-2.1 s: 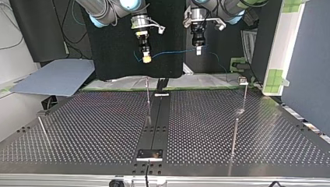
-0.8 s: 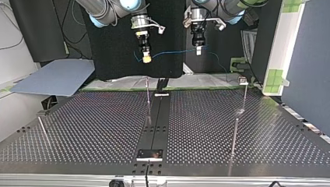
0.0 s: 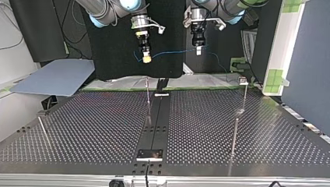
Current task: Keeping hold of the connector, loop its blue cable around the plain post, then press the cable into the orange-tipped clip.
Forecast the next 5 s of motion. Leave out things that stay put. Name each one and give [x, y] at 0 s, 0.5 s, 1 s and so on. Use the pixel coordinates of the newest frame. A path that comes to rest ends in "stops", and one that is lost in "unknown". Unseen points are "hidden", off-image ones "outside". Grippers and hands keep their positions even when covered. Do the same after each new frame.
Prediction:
blue cable: [184, 52] [184, 52] [184, 52] [184, 51] [184, 50] [184, 49] [185, 48] [185, 48] [185, 52] [184, 64] [184, 76]
yellow connector: [147, 59] [147, 59] [147, 59] [147, 59] [147, 59] [148, 56] [150, 53] [150, 53] [151, 61] [150, 74] [142, 85]
robot's left gripper: [199, 54] [199, 54] [199, 54] [199, 54] [198, 52] [198, 49] [197, 51] [197, 50] [202, 54] [204, 69] [213, 81]
robot's right gripper: [147, 59] [147, 59] [147, 59] [147, 59] [147, 59] [148, 59] [150, 52] [150, 52] [152, 60] [152, 73] [144, 85]

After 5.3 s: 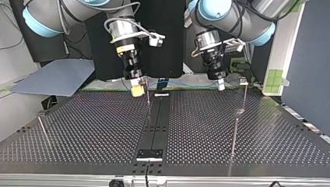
blue cable: [184, 84] [189, 97] [195, 111] [201, 122] [208, 126] [209, 126] [205, 128] [205, 120] [205, 117] [204, 115] [203, 108]
yellow connector: [138, 91] [138, 101] [139, 112] [141, 123] [148, 125] [152, 123] [150, 119] [158, 105] [161, 95] [162, 87] [162, 78]
robot's left gripper: [221, 88] [242, 103] [259, 126] [264, 133] [278, 142] [263, 142] [250, 138] [240, 133] [236, 127] [233, 126] [235, 124]
robot's right gripper: [139, 90] [142, 96] [140, 110] [144, 119] [150, 122] [153, 120] [151, 117] [158, 103] [162, 93] [163, 85] [162, 77]

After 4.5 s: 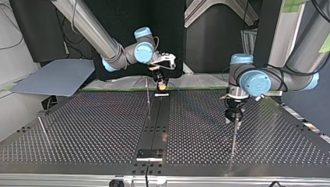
blue cable: [204, 115] [203, 108] [200, 108] [199, 106] [197, 103] [196, 101] [196, 100] [195, 99] [196, 98] [198, 98] [199, 96]
yellow connector: [162, 87] [162, 78] [160, 72] [157, 65] [152, 58] [146, 52] [142, 53] [138, 55] [135, 58] [130, 59] [129, 56]
robot's left gripper: [233, 126] [235, 124] [233, 120] [232, 120] [231, 120] [230, 119] [229, 118] [228, 118] stops
robot's right gripper: [163, 85] [162, 77] [161, 69] [157, 63] [153, 56] [147, 50] [141, 52] [139, 54] [136, 58] [131, 59] [130, 55]

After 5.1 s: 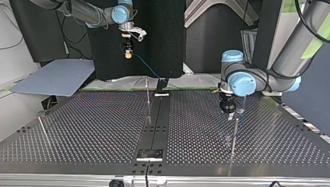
blue cable: [199, 96] [198, 99] [197, 101] [197, 101] [197, 101] [199, 102] [201, 103] [201, 107] [203, 105] [203, 103] [202, 109]
yellow connector: [128, 55] [124, 60] [120, 65] [123, 62] stops
robot's left gripper: [227, 116] [227, 115] [227, 115] [227, 114] [227, 112] [235, 113] [242, 112] [245, 104] [246, 105] [249, 103] [240, 100]
robot's right gripper: [129, 55] [125, 64] [122, 65] [125, 62] stops

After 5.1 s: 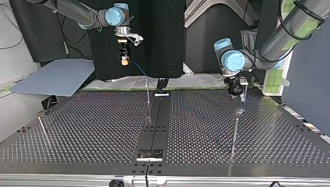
robot's left gripper: [239, 99] [233, 95] [231, 89] [232, 85] [239, 102] [255, 118] [284, 128] [282, 118] [247, 100] [243, 90] [253, 79]

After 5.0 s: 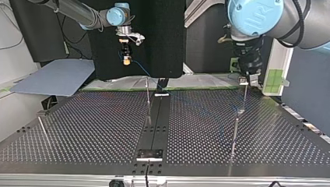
robot's left gripper: [253, 79] [257, 74] [260, 73] [255, 79] [224, 98] [209, 118] [206, 125] [210, 127] [212, 126] [215, 126] [215, 120]

